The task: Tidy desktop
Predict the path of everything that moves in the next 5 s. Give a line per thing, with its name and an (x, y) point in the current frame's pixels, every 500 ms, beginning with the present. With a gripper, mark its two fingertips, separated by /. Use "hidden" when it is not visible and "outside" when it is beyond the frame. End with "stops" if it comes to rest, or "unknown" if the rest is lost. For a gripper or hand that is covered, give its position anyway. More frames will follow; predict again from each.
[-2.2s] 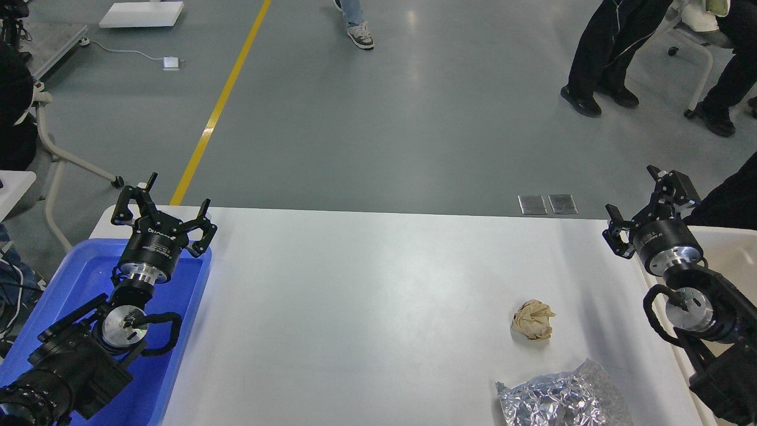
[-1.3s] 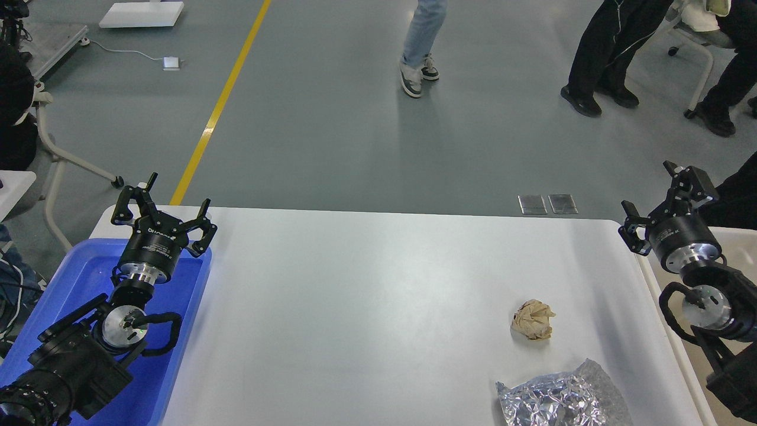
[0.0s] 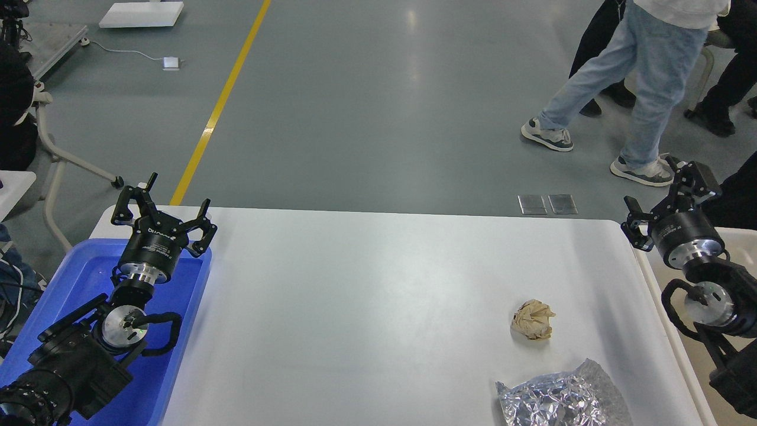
crumpled silver foil bag: (565, 405) (565, 405) (565, 405) (565, 405) (565, 405) (565, 405) (565, 405) (566, 405) (570, 406) (580, 400) (598, 364)
robot's right gripper: (681, 158)/(640, 193) (700, 154)/(672, 196) (684, 176)/(700, 213) (639, 268)/(678, 277) (626, 349)/(667, 343) (595, 370)/(632, 361) (582, 383)/(615, 376) (580, 393)/(599, 390) (598, 394)/(598, 394) (599, 392)/(599, 392) (621, 353)/(621, 353)

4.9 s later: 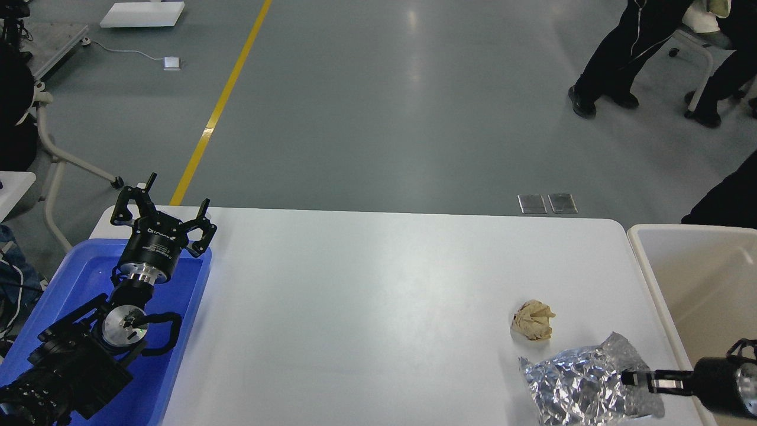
crumpled silver foil bag: (591, 382) (623, 288) (656, 199) (697, 166) (744, 172) (751, 215) (744, 265) (737, 307) (733, 318) hidden hidden
robot's right gripper: (615, 365)/(615, 365) (650, 272)/(650, 272) (680, 196)/(680, 196) (748, 163)/(748, 163) outside outside outside outside outside outside outside

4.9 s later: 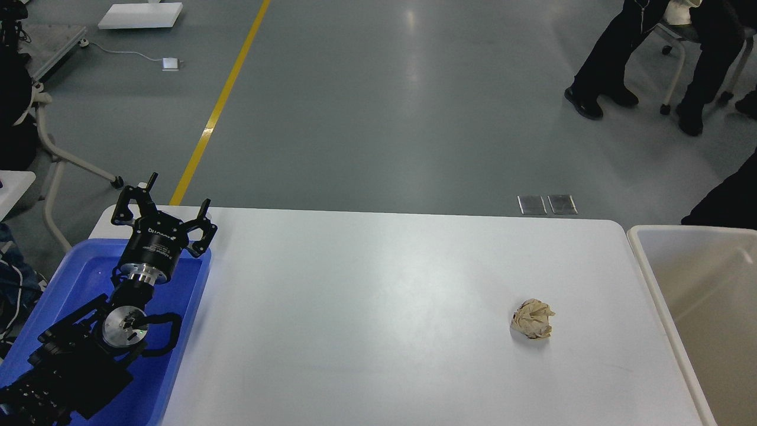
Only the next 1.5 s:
robot's right gripper: outside outside (745, 45)/(684, 90) (687, 123)/(636, 157)

